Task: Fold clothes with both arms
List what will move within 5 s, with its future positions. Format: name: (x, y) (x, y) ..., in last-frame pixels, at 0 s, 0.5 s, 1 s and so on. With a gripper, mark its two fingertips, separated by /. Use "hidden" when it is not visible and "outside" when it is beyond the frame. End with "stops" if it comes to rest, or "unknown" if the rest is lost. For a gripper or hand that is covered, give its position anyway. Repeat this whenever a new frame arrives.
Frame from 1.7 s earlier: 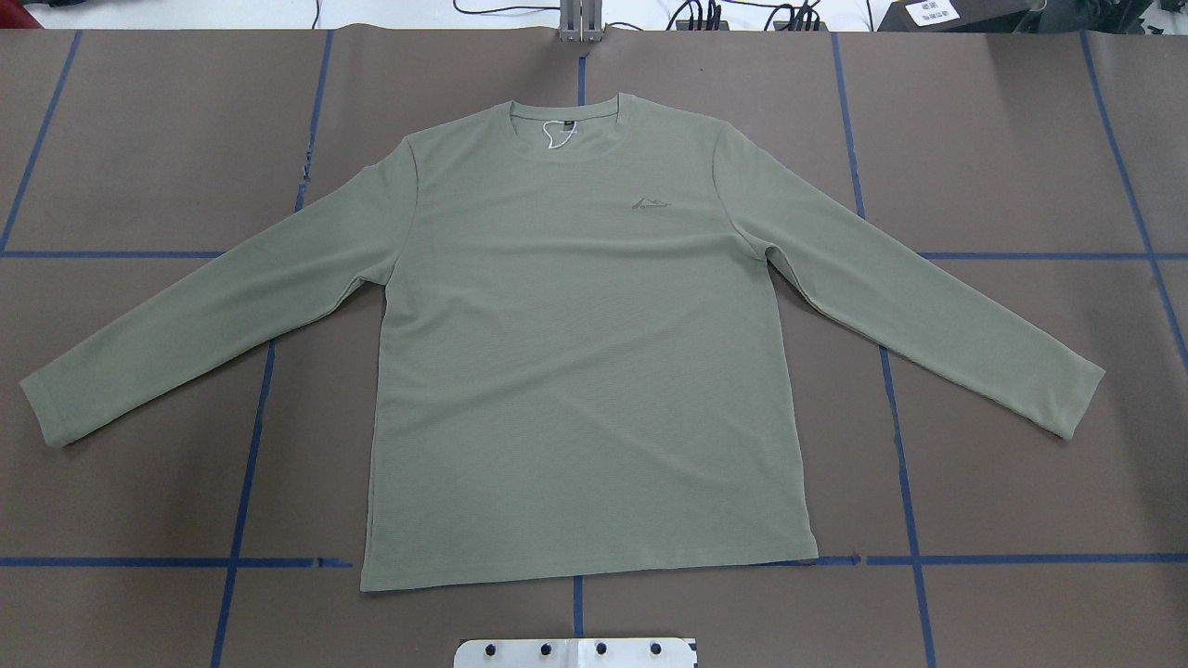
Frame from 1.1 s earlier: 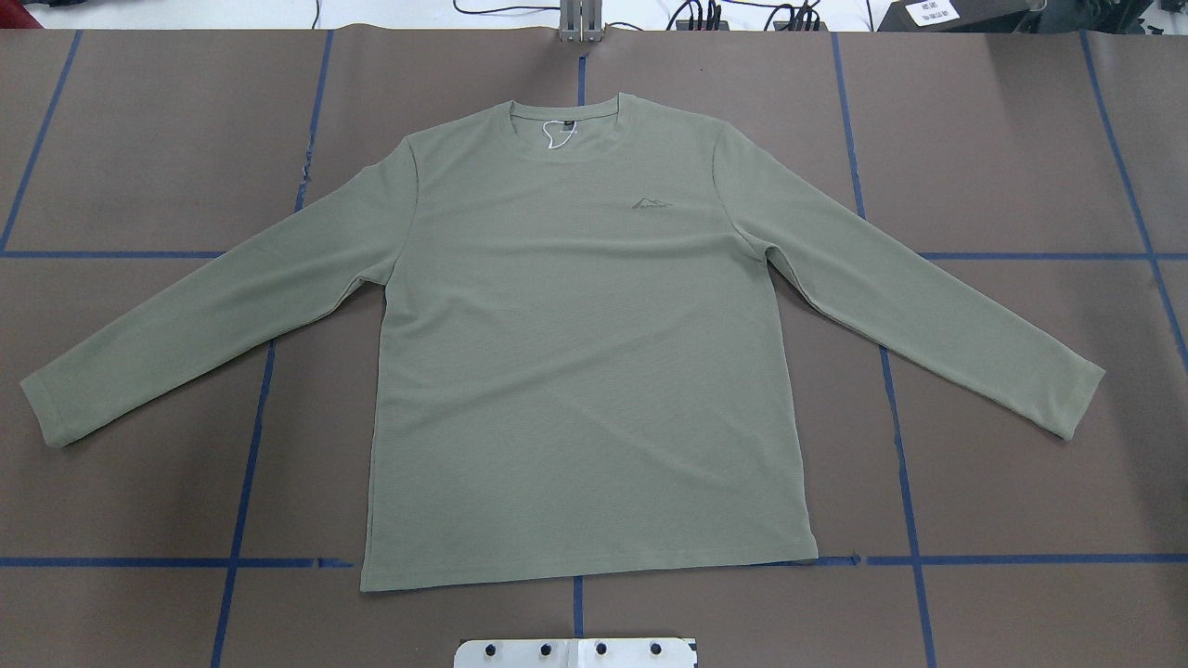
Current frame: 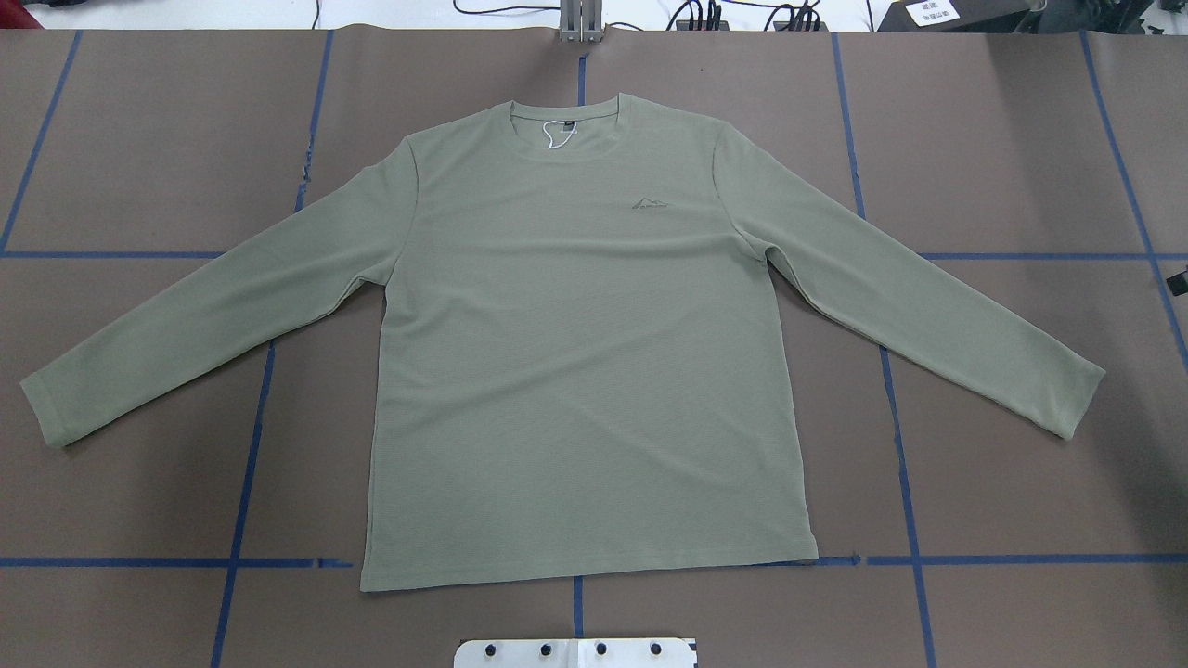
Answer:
robot's right gripper: (1179, 287)/outside (1088, 330)/(1147, 315) (1061, 363)/(1119, 348) (1057, 386)/(1114, 370) (1066, 397)/(1123, 381) (1065, 401)/(1121, 386) (1065, 400)/(1108, 388) (1077, 395)/(1083, 393) (1060, 381)/(1062, 380) (973, 304)/(975, 303) (830, 187)/(832, 187)

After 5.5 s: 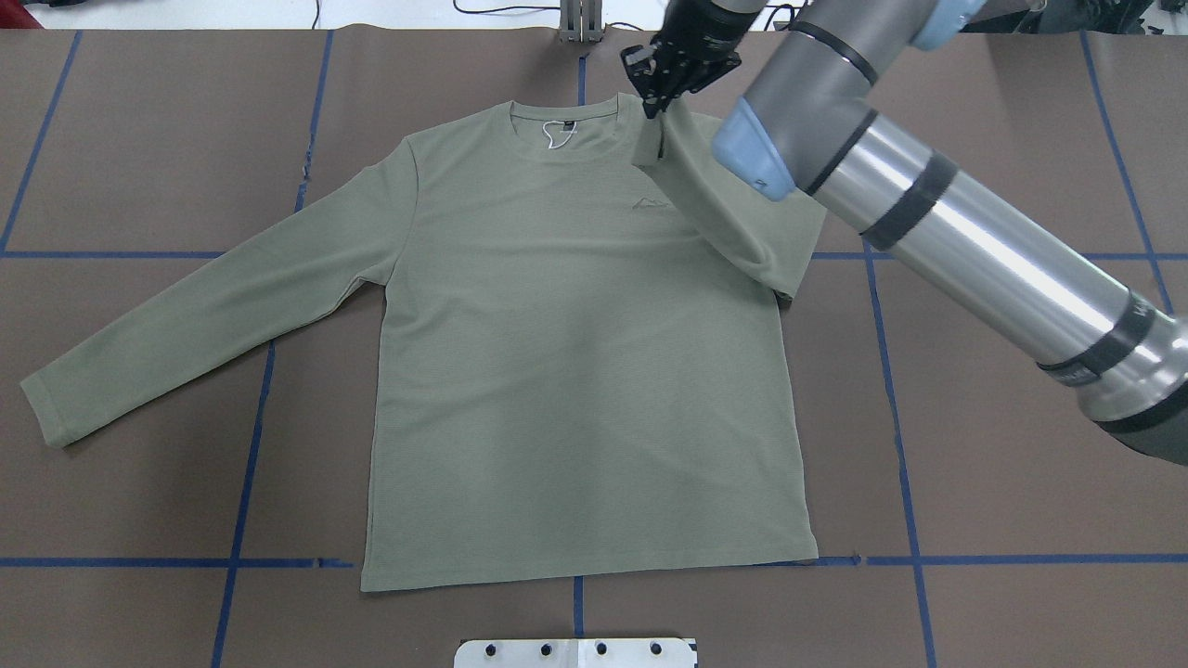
robot's left gripper: outside outside outside outside outside outside outside outside/(40, 272) (11, 358)/(79, 339) (7, 391)/(78, 370) (0, 401)/(73, 380)
robot's right gripper: (642, 113)/(645, 113) (479, 160)/(482, 159) (428, 244)/(430, 243) (403, 257)/(405, 255) (396, 253)/(413, 246) (332, 245)/(396, 230) (346, 248)/(424, 238) (490, 225)/(568, 222) (701, 204)/(777, 202) (786, 216)/(861, 212) (790, 217)/(864, 213)

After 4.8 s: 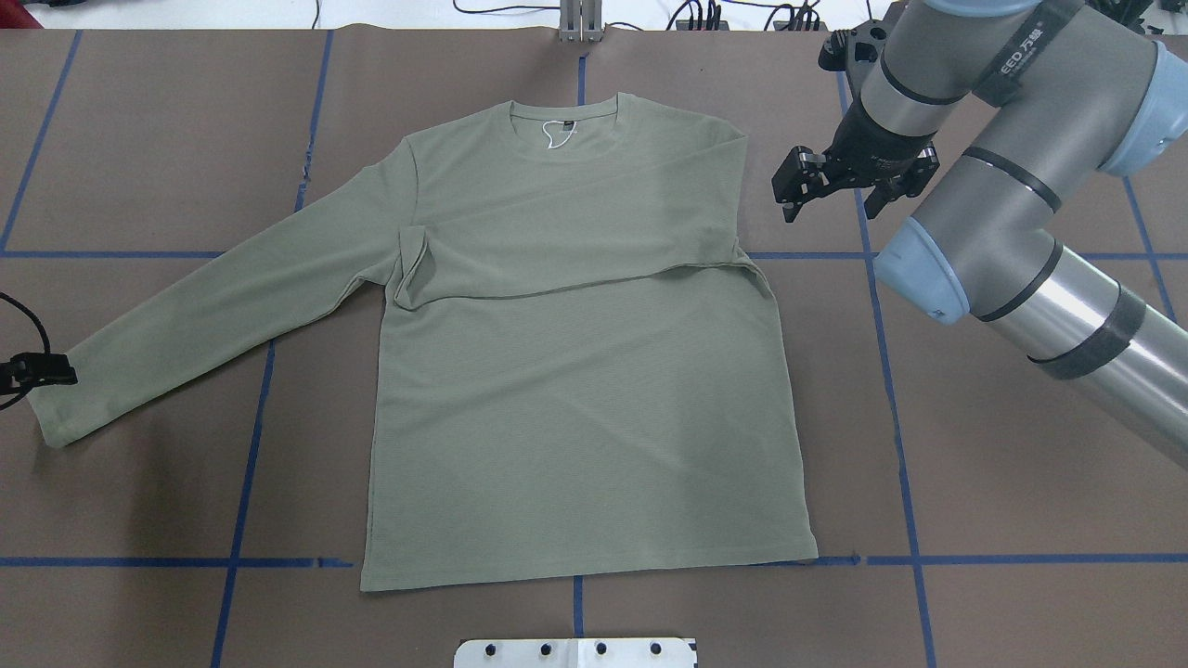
robot's left gripper: outside/(72, 377) (3, 404)/(74, 383) (2, 407)/(73, 386) (7, 408)/(74, 387) (21, 405)/(71, 389) (24, 407)/(72, 390) (31, 405)/(69, 392) (41, 403)/(63, 395) (47, 403)/(60, 398) (14, 416)/(73, 395) (3, 422)/(74, 396)

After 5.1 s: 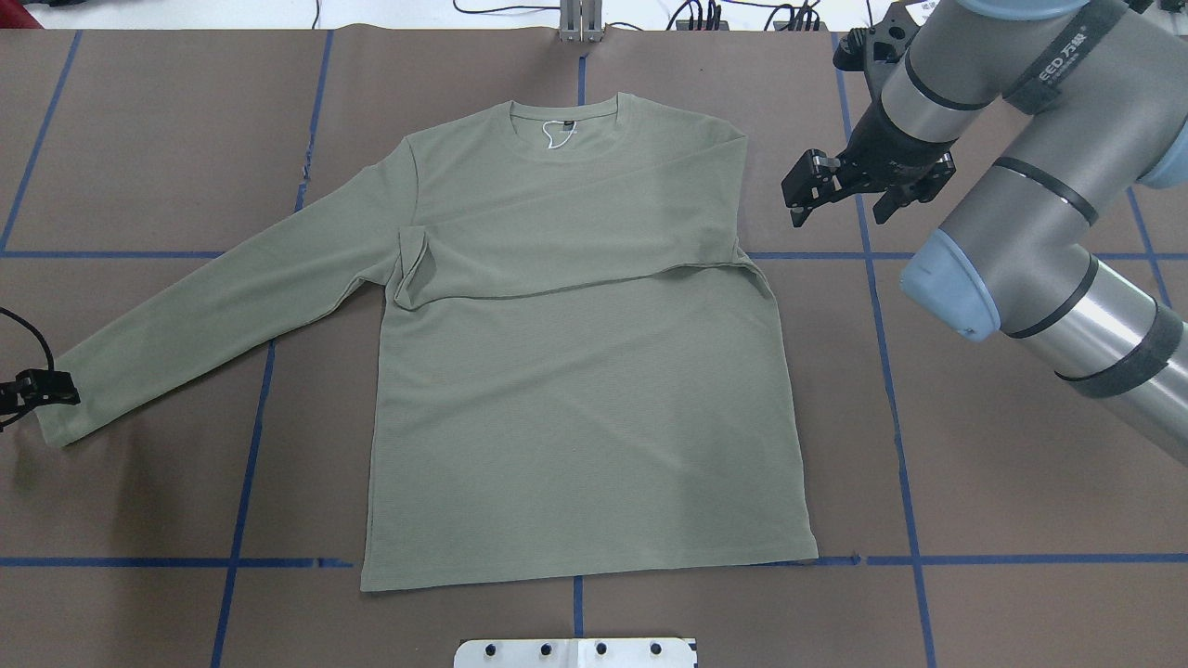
green long-sleeve shirt: (537, 345) (537, 345) (537, 345) (537, 345) (538, 345) (550, 343) (563, 341) (574, 344) (582, 348) stops
robot's left gripper: (3, 423)/(74, 397) (1, 425)/(72, 400) (24, 420)/(64, 405) (46, 413)/(47, 413) (62, 406)/(63, 406) (171, 350)/(172, 350) (330, 266)/(332, 265) (491, 203)/(492, 202) (687, 261)/(689, 260) (706, 287)/(708, 285) (758, 314)/(783, 298)
robot's right gripper: (797, 221)/(873, 217) (799, 222)/(874, 219) (801, 223)/(876, 220) (804, 227)/(880, 223) (807, 229)/(883, 225) (826, 242)/(902, 239) (896, 289)/(973, 287) (933, 312)/(1012, 309) stops

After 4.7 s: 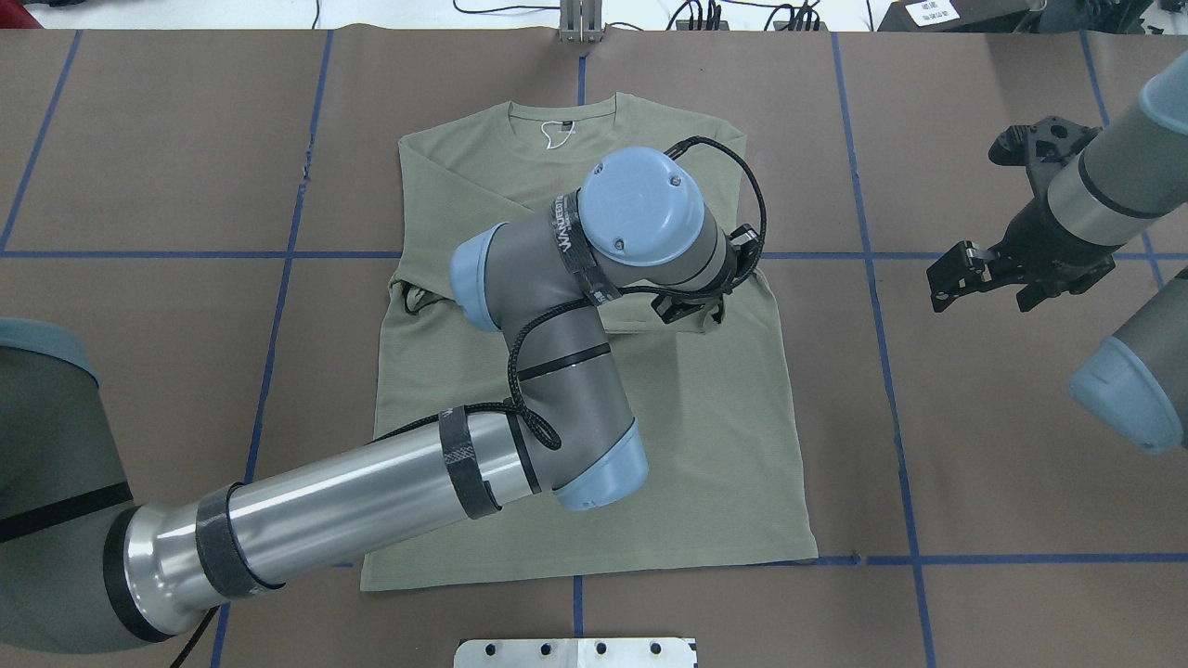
robot's left gripper: (725, 291)/(727, 290) (738, 325)/(786, 297) (648, 329)/(714, 298) (502, 347)/(574, 329) (443, 360)/(524, 346) (441, 361)/(523, 348) (441, 362)/(523, 348) (441, 362)/(523, 348) (440, 361)/(522, 348) (432, 366)/(513, 353) (381, 442)/(458, 430)
robot's right gripper: (937, 305)/(1017, 304) (936, 304)/(1016, 303) (921, 300)/(997, 298) (820, 368)/(894, 368) (758, 485)/(831, 487) (768, 517)/(839, 518) (767, 524)/(829, 525) (776, 527)/(824, 527) (789, 532)/(810, 532) (792, 531)/(794, 531) (779, 522)/(781, 522)

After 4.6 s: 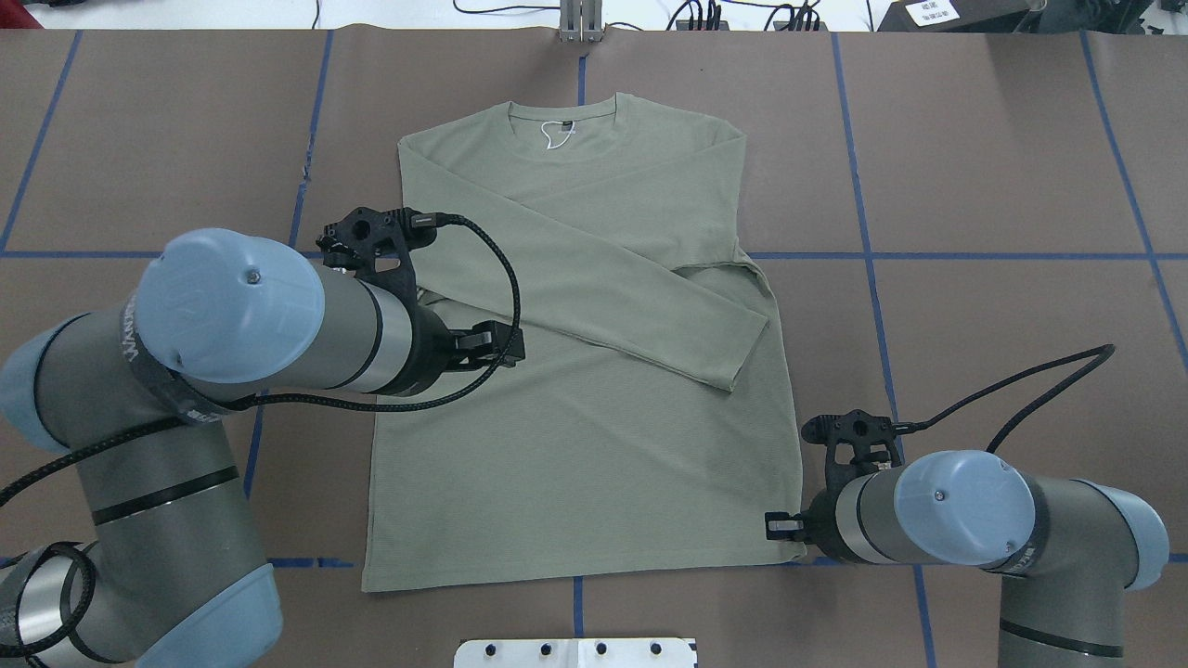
green long-sleeve shirt: (583, 349) (583, 349) (583, 349) (583, 349) (583, 349) (583, 349) (583, 349) (582, 351) (583, 359) (594, 396) (597, 427)
robot's left gripper: (427, 370)/(507, 357) (377, 455)/(453, 441) (363, 544)/(435, 524) (356, 574)/(426, 554) (355, 573)/(416, 556) (355, 573)/(409, 558) (370, 569)/(396, 562) (379, 565)/(382, 564) (370, 572)/(373, 571) (367, 593)/(371, 592) outside
robot's right gripper: (791, 531)/(793, 531) (778, 520)/(781, 520) (779, 511)/(781, 511) (779, 509)/(781, 509) (780, 509)/(782, 509) (780, 509)/(782, 509) (781, 509)/(782, 509) (780, 509)/(782, 509) (801, 513)/(803, 513) (838, 563)/(841, 563) (848, 595)/(850, 595)

